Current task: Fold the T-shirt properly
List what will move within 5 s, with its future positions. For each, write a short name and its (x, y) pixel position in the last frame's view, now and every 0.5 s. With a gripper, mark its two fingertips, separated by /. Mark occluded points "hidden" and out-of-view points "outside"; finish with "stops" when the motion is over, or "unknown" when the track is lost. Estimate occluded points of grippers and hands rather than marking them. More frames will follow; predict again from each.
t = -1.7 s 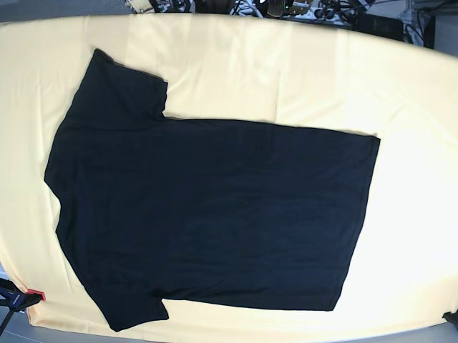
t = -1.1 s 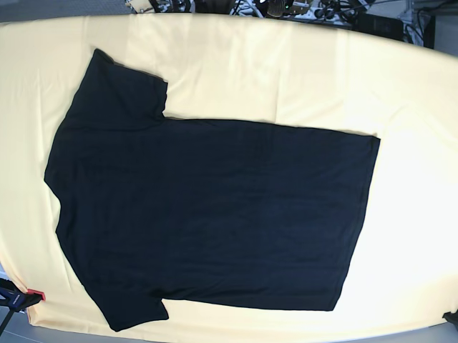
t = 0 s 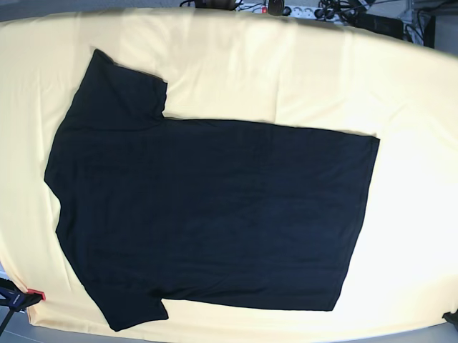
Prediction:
robot's left gripper: outside outside (307, 3)/(307, 3) (331, 53)/(331, 52) (348, 73)/(348, 72) (353, 115)/(353, 114) (375, 142)/(370, 117) (365, 147)/(364, 124) (346, 173)/(345, 150) (351, 162)/(351, 139) (344, 150)/(344, 149)
robot's right gripper: outside outside outside (96, 63)/(95, 63) (94, 55)/(93, 56) (94, 51)/(93, 52) (94, 54)/(93, 54) (102, 53)/(101, 54) (102, 53)/(101, 54) (102, 53)/(101, 54) (120, 52)/(105, 67)

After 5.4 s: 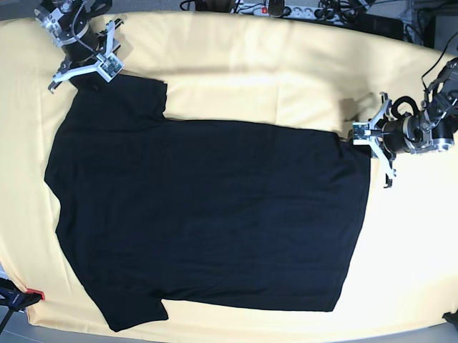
black T-shirt: (195, 202) (191, 193) (185, 166) (182, 145) (180, 150) (180, 161) (183, 171) stops
robot's left gripper: (344, 150)/(344, 149) (345, 138)/(345, 137) (344, 89)/(344, 88) (349, 37)/(350, 36) (330, 109)/(330, 108) (324, 158)/(323, 157) (332, 178)/(331, 177) (337, 192)/(325, 162) (335, 131)/(337, 93) (344, 141)/(342, 107) (341, 152)/(333, 119)
robot's right gripper: (113, 72)/(99, 86) (82, 78)/(80, 80) (53, 29)/(51, 31) (53, 18)/(51, 20) (51, 75)/(49, 76) (62, 126)/(60, 128) (65, 149)/(63, 151) (69, 150)/(40, 168) (90, 106)/(68, 133) (92, 95)/(71, 118) (83, 87)/(63, 109)

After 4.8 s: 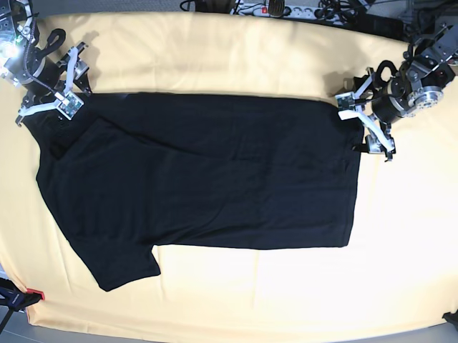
black T-shirt: (183, 174) (183, 174) (184, 174) (186, 173) (185, 144) (184, 120) (183, 115) stops
robot's left gripper: (344, 151)/(337, 118) (340, 152)/(333, 120) (335, 135)/(334, 132) (337, 132)/(337, 130) (346, 92)/(346, 90) (343, 63)/(343, 60) (355, 77)/(361, 44) (360, 125)/(360, 124) (365, 200)/(365, 199) (380, 196)/(364, 199) (339, 193)/(326, 192)
robot's right gripper: (90, 94)/(69, 117) (81, 88)/(62, 110) (63, 110)/(59, 115) (65, 108)/(64, 109) (56, 72)/(54, 74) (57, 40)/(55, 42) (60, 35)/(45, 57) (20, 111)/(19, 111) (13, 135)/(12, 136) (10, 148)/(9, 149) (10, 148)/(9, 149)

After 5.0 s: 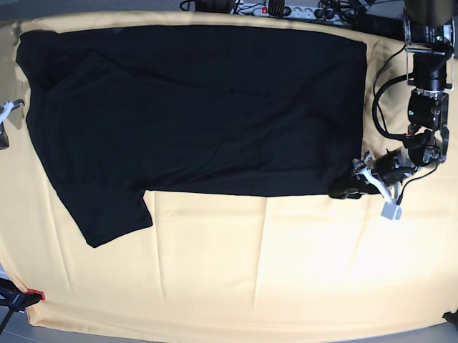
black T-shirt: (183, 115) (184, 116) (185, 116) (185, 116) (190, 130) (190, 127) (186, 116) (182, 104) (180, 99) stops
robot's left gripper: (341, 193)/(326, 192) (334, 199)/(333, 199) (334, 198)/(333, 198) (334, 198)/(333, 198) (339, 228)/(338, 228) (342, 210)/(342, 210) (339, 173)/(339, 172) (330, 162)/(330, 161) (333, 134)/(333, 134) (333, 133)/(322, 115) (332, 127)/(322, 110)
robot's right gripper: (10, 148)/(9, 149) (20, 178)/(5, 179) (53, 203)/(45, 197) (71, 203)/(68, 201) (66, 216)/(64, 216) (69, 190)/(67, 191) (50, 176)/(48, 177) (46, 163)/(44, 164) (45, 145)/(43, 146) (58, 162)/(41, 170) (68, 179)/(48, 178)

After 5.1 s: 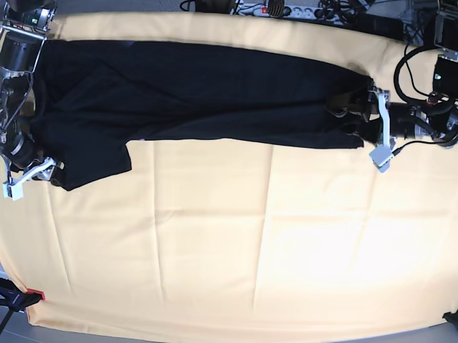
black T-shirt: (180, 99) (179, 100) (184, 98) (189, 95) (189, 95) (189, 95) (190, 95) (190, 96) (190, 96) (191, 96) (203, 102)
robot's left gripper: (332, 126)/(322, 108) (331, 126)/(321, 109) (331, 128)/(321, 111) (331, 128)/(321, 111) (331, 128)/(321, 111) (342, 140)/(332, 123) (384, 155)/(371, 142) (372, 133)/(358, 127) (373, 128)/(356, 123) (332, 113)/(320, 106) (351, 127)/(349, 127)
robot's right gripper: (72, 179)/(54, 176) (83, 181)/(82, 181) (90, 163)/(89, 164) (99, 104)/(97, 106) (80, 86)/(79, 87) (72, 92)/(56, 109) (71, 117)/(70, 118) (84, 101)/(84, 101) (85, 101)/(84, 101) (85, 103)/(84, 104) (96, 118)/(83, 124)

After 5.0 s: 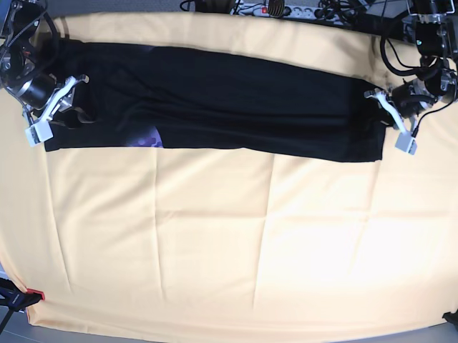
black T-shirt: (204, 102) (213, 103) (223, 104) (214, 103) (209, 103) stops
robot's left gripper: (354, 128)/(353, 128) (404, 136)/(402, 136) (363, 125)/(362, 124) (312, 120)/(311, 118) (279, 124)/(270, 108) (283, 133)/(273, 111) (277, 119)/(277, 118) (289, 120)/(288, 119) stops
robot's right gripper: (96, 121)/(83, 127) (104, 123)/(93, 130) (105, 123)/(93, 129) (112, 120)/(100, 126) (112, 120)/(100, 126) (112, 120)/(100, 126) (110, 134)/(98, 140) (88, 108)/(69, 109) (113, 100)/(98, 100) (107, 100)/(98, 99) (89, 100)/(79, 100)

